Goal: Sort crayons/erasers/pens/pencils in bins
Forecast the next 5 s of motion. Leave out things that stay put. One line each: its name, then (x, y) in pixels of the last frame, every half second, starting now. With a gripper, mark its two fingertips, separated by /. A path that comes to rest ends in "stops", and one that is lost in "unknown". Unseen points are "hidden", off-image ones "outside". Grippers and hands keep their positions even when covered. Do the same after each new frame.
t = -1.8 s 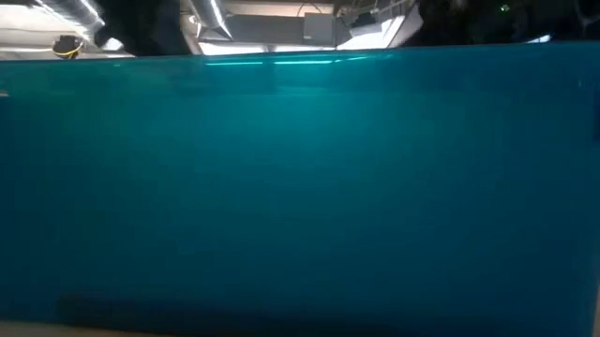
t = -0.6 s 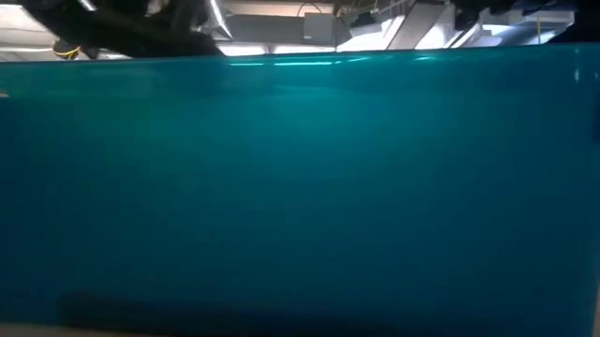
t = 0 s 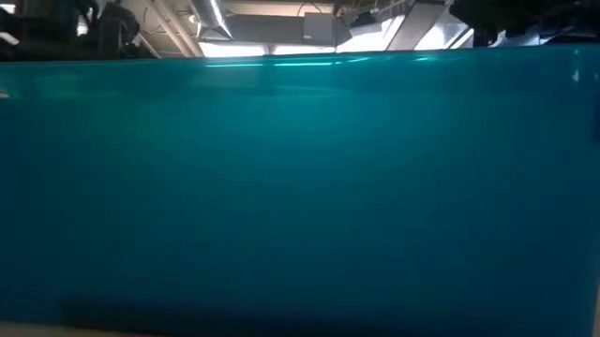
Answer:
left gripper: (164, 80)/(141, 84) (159, 73)/(142, 80) (163, 67)/(149, 74) (164, 63)/(151, 69) (164, 56)/(154, 61) (163, 56)/(154, 61) (162, 57)/(153, 62) (160, 59)/(151, 64) (155, 65)/(144, 71) (148, 75)/(135, 81) (145, 80)/(131, 84)
right gripper: (476, 54)/(511, 37) (462, 39)/(469, 45) (491, 57)/(504, 62) (478, 41)/(486, 48) (474, 43)/(481, 42) (479, 49)/(487, 48) (484, 55)/(495, 57) (487, 57)/(499, 61) (485, 54)/(497, 59) (481, 56)/(493, 61) (479, 63)/(492, 68)

